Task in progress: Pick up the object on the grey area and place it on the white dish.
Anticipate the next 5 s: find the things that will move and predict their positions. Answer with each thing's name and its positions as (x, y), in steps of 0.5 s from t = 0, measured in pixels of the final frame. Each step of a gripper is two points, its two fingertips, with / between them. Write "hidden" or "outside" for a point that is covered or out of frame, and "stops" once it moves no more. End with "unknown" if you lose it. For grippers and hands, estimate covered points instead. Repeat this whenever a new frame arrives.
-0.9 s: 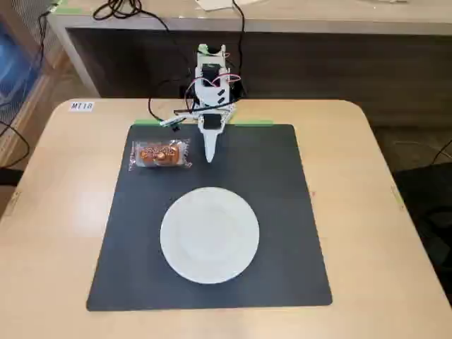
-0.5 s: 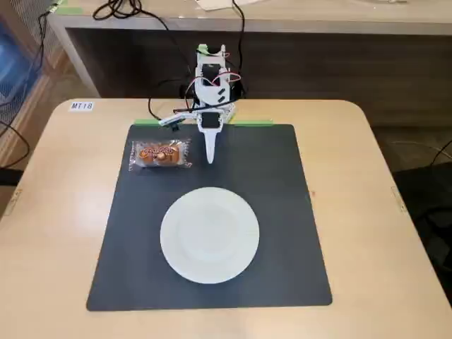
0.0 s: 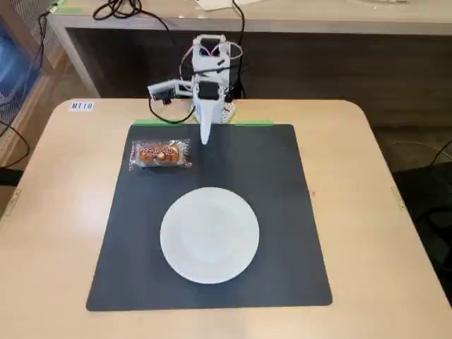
wrapped brown pastry: (160, 154) (160, 154) (160, 154) (160, 154) (160, 154) (160, 154) (163, 158) (165, 163) (168, 168) (195, 206) (206, 237)
white robot gripper: (205, 144)/(206, 141) (179, 134)/(181, 129) (161, 143)/(165, 128) (155, 156)/(162, 133) (155, 164)/(163, 138) (155, 172)/(165, 144) (157, 174)/(166, 151) (159, 176)/(167, 158) (162, 178)/(167, 165) (190, 220)/(193, 206) (207, 255)/(207, 230)

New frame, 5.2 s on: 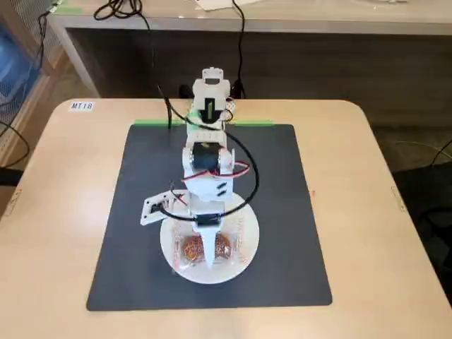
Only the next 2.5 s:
white robot gripper: (210, 268)/(209, 236) (207, 206)/(207, 186) (204, 145)/(205, 137) (207, 146)/(208, 142) (209, 158)/(209, 155) (210, 160)/(210, 157)

